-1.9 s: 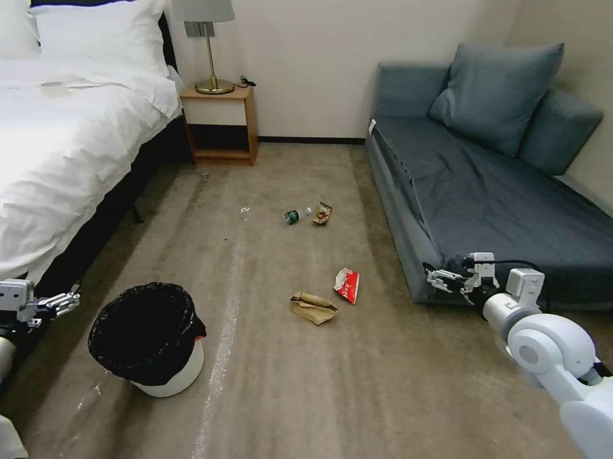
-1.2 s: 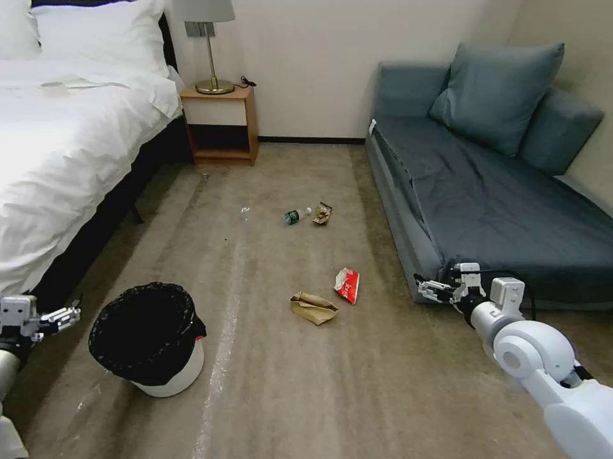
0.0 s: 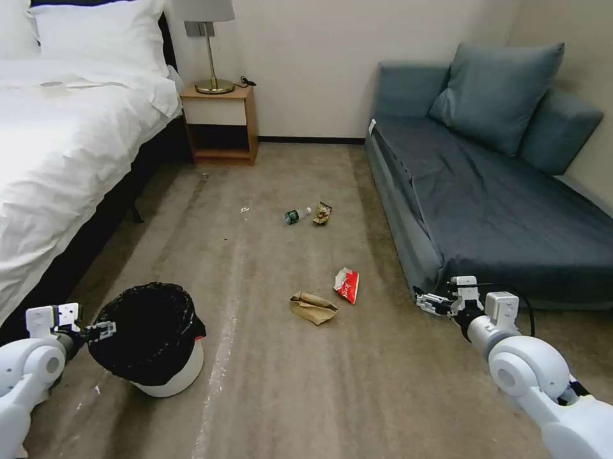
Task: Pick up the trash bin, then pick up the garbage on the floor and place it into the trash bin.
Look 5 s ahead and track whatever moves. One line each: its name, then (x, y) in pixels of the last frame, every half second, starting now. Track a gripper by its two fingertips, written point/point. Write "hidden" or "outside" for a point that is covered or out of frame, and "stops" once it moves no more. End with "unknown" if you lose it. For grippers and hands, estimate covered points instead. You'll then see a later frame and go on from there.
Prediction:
white trash bin with black liner: (148, 339) (149, 339) (151, 338) (144, 331) (122, 327) (121, 313) (120, 298) (117, 301) (118, 300) stops
brown paper bag: (314, 308) (315, 308) (316, 309) (314, 308) (314, 308) (314, 308) (314, 308) (314, 308) (315, 327) (315, 351) (316, 373)
red and white paper wrapper: (347, 285) (347, 285) (349, 286) (347, 285) (347, 285) (347, 285) (347, 285) (347, 285) (349, 301) (352, 321) (355, 339)
yellow snack packet: (323, 213) (323, 214) (324, 215) (323, 213) (323, 213) (323, 213) (323, 213) (323, 213) (323, 222) (324, 234) (324, 243)
clear plastic bottle with green label: (297, 215) (297, 216) (298, 217) (297, 215) (297, 215) (297, 215) (297, 215) (297, 215) (296, 225) (295, 236) (295, 247)
robot's left gripper: (66, 331)/(112, 322) (81, 339)/(122, 329) (110, 338)/(132, 334) (102, 323)/(106, 323) (83, 305)/(85, 305) (83, 281)/(85, 281) (78, 270)/(80, 270) (77, 274)/(79, 274) (75, 271)/(77, 272) (79, 271)/(81, 271) (81, 272)/(83, 273)
robot's right gripper: (455, 287)/(416, 288) (438, 292)/(400, 294) (433, 294)/(396, 296) (439, 292)/(401, 294) (448, 285)/(410, 285) (447, 285)/(409, 286) (443, 288)/(405, 289) (438, 293)/(402, 295) (437, 297)/(401, 300) (437, 300)/(401, 302) (434, 301)/(398, 304)

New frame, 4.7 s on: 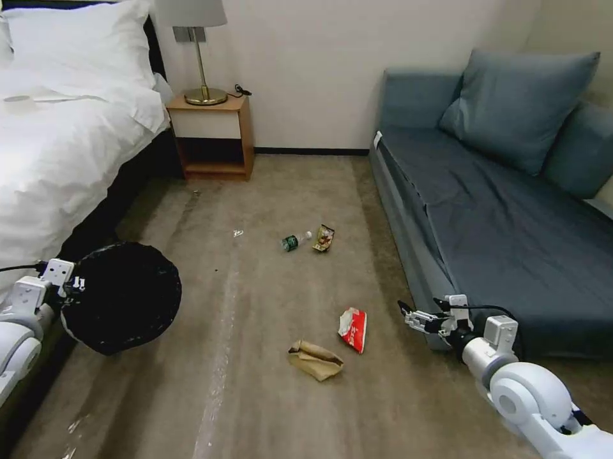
white trash bin with black liner: (121, 298) (123, 299) (126, 299) (128, 299) (132, 314) (135, 329) (137, 343) (134, 349) stops
brown paper bag: (315, 360) (316, 381) (318, 401) (319, 421) (319, 421) (319, 421) (319, 421) (318, 419) (316, 413) (318, 398) (325, 380)
red and white paper wrapper: (353, 329) (356, 346) (359, 362) (361, 379) stops
yellow snack packet: (324, 238) (325, 247) (326, 256) (327, 265) stops
clear plastic bottle with green label: (295, 241) (295, 250) (295, 259) (295, 269) stops
robot's left gripper: (80, 271)/(82, 271) (82, 273)/(83, 274) (80, 273)/(82, 274) (86, 272)/(88, 272) (98, 287)/(100, 288) (99, 299)/(101, 299) (97, 310)/(99, 310) (93, 314)/(95, 314) (92, 315)/(94, 316) stops
robot's right gripper: (435, 300)/(399, 303) (434, 302)/(399, 304) (424, 311)/(389, 315) (401, 334)/(369, 345) (371, 361)/(345, 380) (346, 376)/(322, 399) (337, 390)/(314, 415) (338, 401)/(315, 426) (332, 404)/(316, 422) (325, 407)/(319, 413) (329, 388)/(329, 388)

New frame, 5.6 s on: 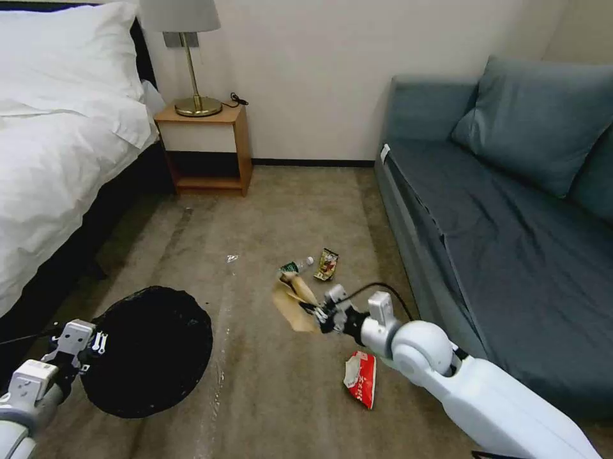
white trash bin with black liner: (147, 352) (162, 343) (164, 338) (163, 339) (162, 338) (167, 338) (170, 343) (170, 345) (170, 348) (170, 351) (172, 356)
brown paper bag: (298, 303) (231, 307) (166, 322) (189, 326) (172, 350) (172, 353) (174, 357) (175, 359) (176, 362) (177, 364) (178, 368)
red and white paper wrapper: (361, 379) (361, 379) hidden hidden hidden (361, 379) (361, 379) (361, 379) (361, 380) (359, 375) (358, 355)
robot's left gripper: (106, 318)/(108, 319) (123, 309)/(125, 309) (124, 306)/(125, 307) (122, 308)/(124, 308) (121, 310)/(122, 310) (128, 305)/(129, 305) (131, 312)/(133, 313) (131, 314)/(133, 314) (130, 317)/(132, 318) (133, 318)/(134, 319) (134, 322)/(136, 322)
robot's right gripper: (300, 304)/(300, 304) (245, 308)/(245, 308) (174, 323)/(174, 323) (204, 316)/(190, 327) (228, 291)/(196, 311) (356, 322)/(330, 340) (371, 350)/(346, 368) (375, 362)/(349, 379) (364, 374)/(348, 386) (356, 377)/(353, 379) (357, 365)/(356, 365)

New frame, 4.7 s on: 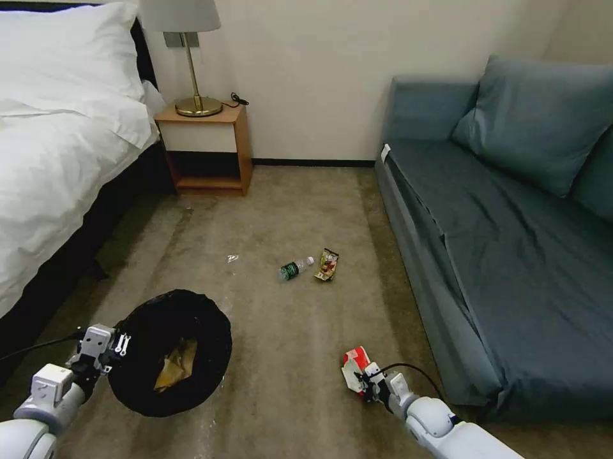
white trash bin with black liner: (170, 353) (173, 358) (176, 360) (182, 362) (196, 350) (190, 346) (190, 342) (188, 345) (183, 341) (179, 336) (177, 337)
brown paper bag: (177, 365) (179, 370) (182, 371) (188, 372) (199, 360) (195, 359) (194, 355) (188, 359) (184, 355) (180, 351) (178, 352)
red and white paper wrapper: (358, 371) (358, 345) (329, 319) (278, 321) (238, 315) (166, 309) (179, 310) (193, 334) stops
robot's left gripper: (132, 320)/(134, 320) (136, 323)/(137, 324) (140, 326)/(141, 327) (142, 329)/(144, 330) (159, 317)/(161, 318) (155, 314)/(157, 315) (154, 312)/(155, 313) (151, 315)/(153, 315) (146, 313)/(147, 314) (142, 307)/(143, 308) (135, 306)/(137, 307)
robot's right gripper: (356, 375)/(356, 375) (356, 354)/(356, 354) (331, 316)/(331, 316) (274, 332)/(274, 332) (238, 319)/(238, 319) (167, 312)/(167, 312) (176, 313)/(175, 314) (195, 313)/(175, 328) (228, 291)/(191, 317) (325, 256)/(292, 272) (396, 284)/(364, 295)

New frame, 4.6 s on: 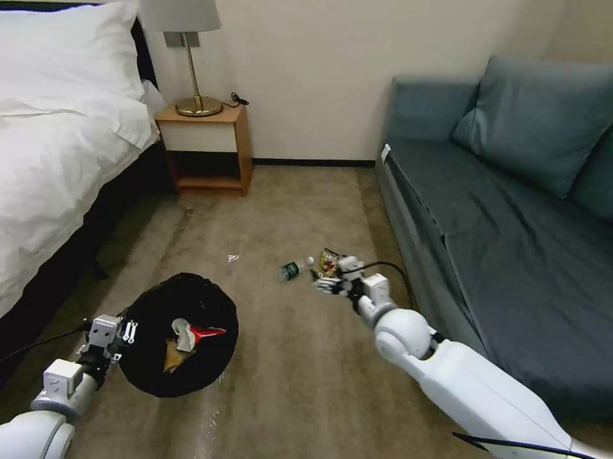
white trash bin with black liner: (178, 336) (177, 338) (176, 339) (175, 345) (173, 350) (172, 354) (170, 353) (169, 350) (170, 345) (167, 345) (165, 346)
brown paper bag: (179, 350) (178, 352) (176, 354) (175, 359) (173, 364) (171, 367) (169, 365) (168, 363) stops
red and white paper wrapper: (194, 335) (193, 337) (193, 339) (191, 344) (190, 349) (188, 352) (185, 352) (184, 349) stops
yellow snack packet: (327, 265) (327, 265) (327, 265) (327, 265) (327, 266) (327, 267) (328, 272) (328, 275) (329, 281) (329, 290) (330, 303)
clear plastic bottle with green label: (295, 269) (295, 269) (295, 269) (295, 269) (295, 269) (295, 271) (294, 275) (294, 279) (294, 286) (293, 295) (293, 309)
robot's left gripper: (140, 306)/(142, 307) (135, 306)/(137, 307) (135, 311)/(137, 311) (131, 315)/(133, 316) (133, 320)/(135, 321) (132, 324)/(134, 325) (129, 324)/(131, 324) (129, 323)/(131, 323) (130, 318)/(132, 319) (128, 317)/(130, 318) (125, 320)/(127, 321)
robot's right gripper: (334, 256)/(301, 271) (402, 287)/(370, 297) (419, 299)/(386, 309) (413, 304)/(380, 313) (409, 305)/(377, 315) (405, 305)/(373, 314) (397, 306)/(366, 316) (394, 308)/(362, 317) (396, 309)/(364, 319) (392, 309)/(361, 318) (390, 310)/(359, 319)

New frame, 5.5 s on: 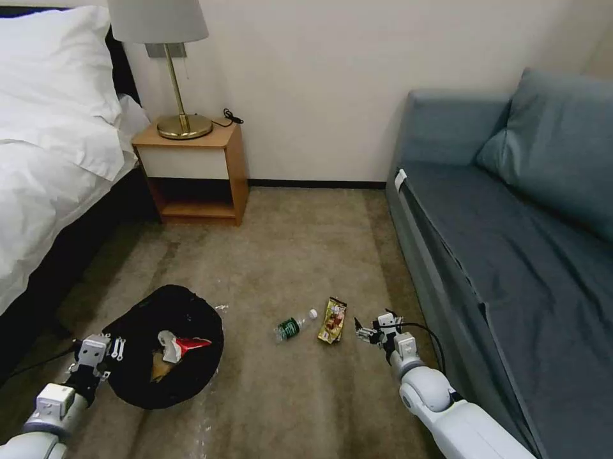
white trash bin with black liner: (165, 347) (165, 347) (166, 348) (164, 351) (163, 353) (162, 357) (162, 360) (167, 360) (170, 360) stops
red and white paper wrapper: (181, 346) (181, 346) (182, 347) (180, 350) (178, 353) (178, 357) (180, 359) (184, 359) (188, 359) (191, 359) (194, 359)
yellow snack packet: (332, 320) (334, 343) (335, 367) (336, 372) (336, 377) (336, 379) (336, 380) (339, 376) (338, 366) (332, 348) (326, 329)
clear plastic bottle with green label: (293, 326) (292, 349) (290, 376) (291, 380) (291, 385) (292, 385) (296, 388) (303, 403) (306, 408) stops
robot's left gripper: (125, 320)/(127, 321) (126, 321)/(127, 321) (126, 322)/(128, 322) (115, 313)/(117, 314) (123, 325)/(125, 325) (125, 333)/(126, 333) (128, 338)/(129, 338) (134, 340)/(135, 340) (137, 340)/(137, 340) (135, 340)/(136, 340) (142, 336)/(142, 337)
robot's right gripper: (386, 311)/(355, 320) (383, 313)/(352, 322) (382, 315)/(351, 324) (362, 316)/(332, 325) (332, 316)/(306, 329) (348, 341)/(323, 355) (342, 353)/(317, 367) (344, 358)/(321, 371) (335, 361)/(327, 366) (331, 359)/(331, 359) (314, 320)/(314, 320)

